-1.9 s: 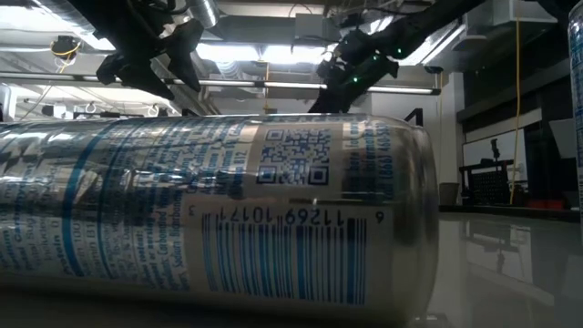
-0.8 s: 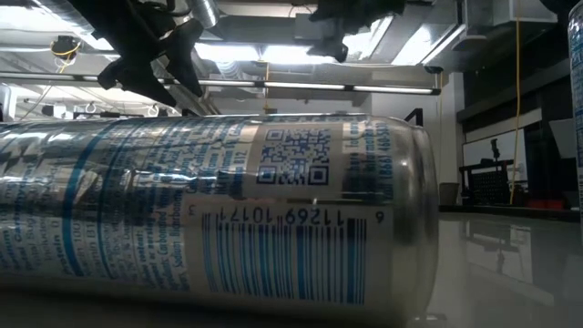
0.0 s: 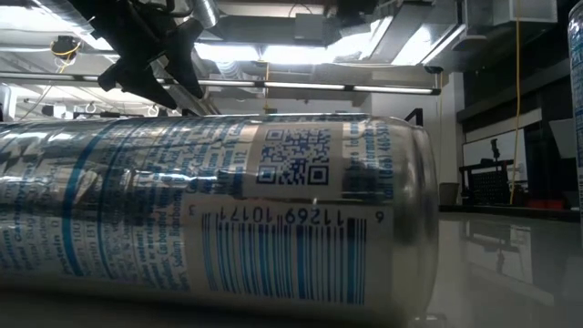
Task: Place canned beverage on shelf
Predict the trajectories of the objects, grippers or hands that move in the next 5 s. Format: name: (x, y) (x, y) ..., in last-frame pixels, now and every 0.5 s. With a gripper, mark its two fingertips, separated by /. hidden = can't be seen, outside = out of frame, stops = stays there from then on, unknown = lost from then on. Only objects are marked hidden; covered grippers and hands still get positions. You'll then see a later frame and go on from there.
robot's right gripper: outside/(341, 18) outside outside outside outside outside outside outside outside outside outside

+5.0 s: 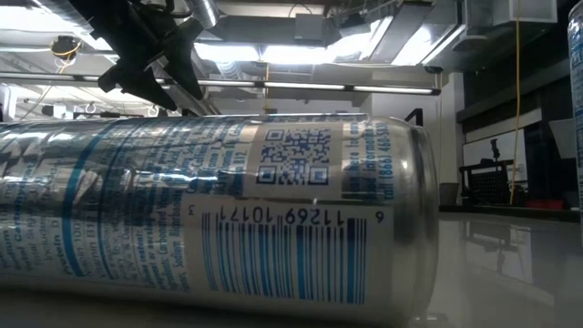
silver and blue drink can: hidden hidden (539, 87) (437, 85) (359, 109) (360, 135) hidden hidden hidden hidden hidden
silver and blue drink can: hidden hidden (579, 208) (559, 207) (538, 206) (538, 206) (544, 206) (555, 207) (566, 207) stops
robot's right gripper: outside outside (541, 47)/(562, 53) (436, 60)/(442, 61) (363, 87)/(364, 89) (357, 108)/(355, 108) (358, 125)/(356, 126) (349, 137)/(347, 137) stops

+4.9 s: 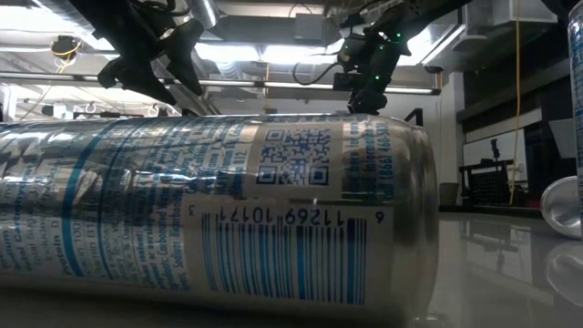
robot's left gripper: (178, 103)/(202, 94) (178, 103)/(202, 94) (178, 103)/(202, 94) (178, 103)/(202, 94) (178, 103)/(202, 94) (206, 94)/(224, 79) (234, 59)/(242, 30) (232, 53)/(238, 20) stops
robot's right gripper: (350, 139)/(348, 139) (350, 137)/(348, 136) (348, 135)/(346, 134) (350, 132)/(349, 129) (362, 96)/(363, 101) (361, 38)/(362, 59) outside outside outside outside outside

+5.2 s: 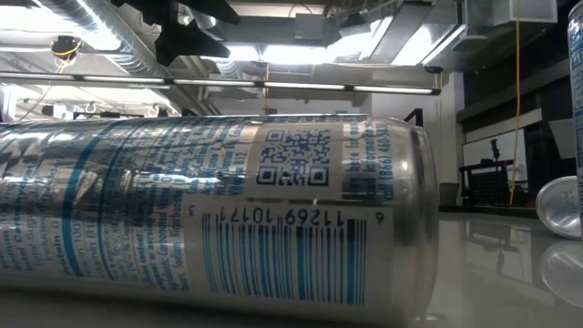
silver and blue drink can: (566, 207) (566, 207) (566, 207) (566, 207) (566, 207) (566, 207) (566, 207) (566, 207) (566, 207) (557, 206) (539, 206)
robot's right gripper: outside outside outside outside outside outside outside outside outside outside (505, 9)/(507, 32)

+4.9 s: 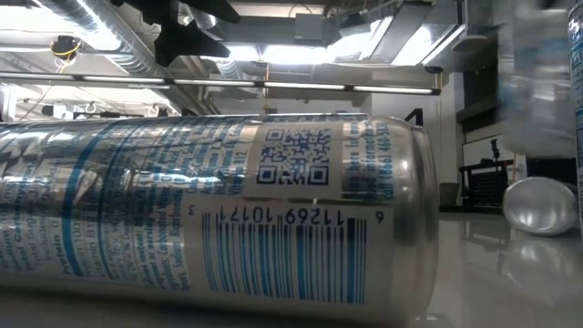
silver and blue drink can: (545, 206) (516, 205) (494, 204) (495, 204) (499, 204) (511, 205) (527, 205) (541, 206) (556, 206) (568, 207) hidden
silver and blue drink can: (539, 78) (388, 50) (376, 77) (380, 121) (383, 157) hidden hidden hidden hidden hidden hidden
robot's left gripper: (232, 54)/(240, 22) (232, 54)/(239, 24) (230, 58)/(242, 33) (230, 58)/(242, 35) (230, 64)/(244, 44) (230, 66)/(245, 45) (230, 66)/(245, 45) (230, 66)/(245, 45) (230, 66)/(244, 45) (229, 60)/(243, 32) (224, 18)/outside
robot's right gripper: (549, 10)/(548, 34) (404, 12)/(404, 29) (383, 67)/(378, 70) (382, 112)/(377, 112) (385, 126)/(378, 124) (384, 130)/(379, 129) (384, 130)/(378, 129) (384, 130)/(378, 129) (380, 129)/(374, 126) (385, 127)/(379, 123) (387, 108)/(380, 104)

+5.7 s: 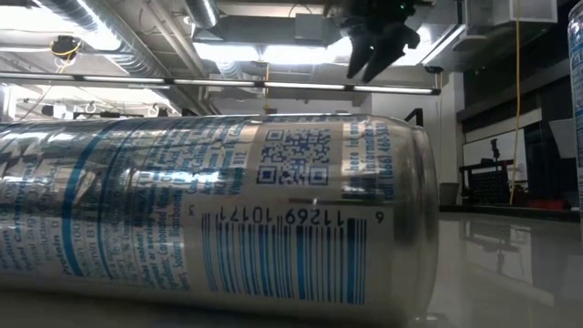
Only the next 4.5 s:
robot's right gripper: (363, 83)/(350, 78) (346, 72)/(335, 66) stops

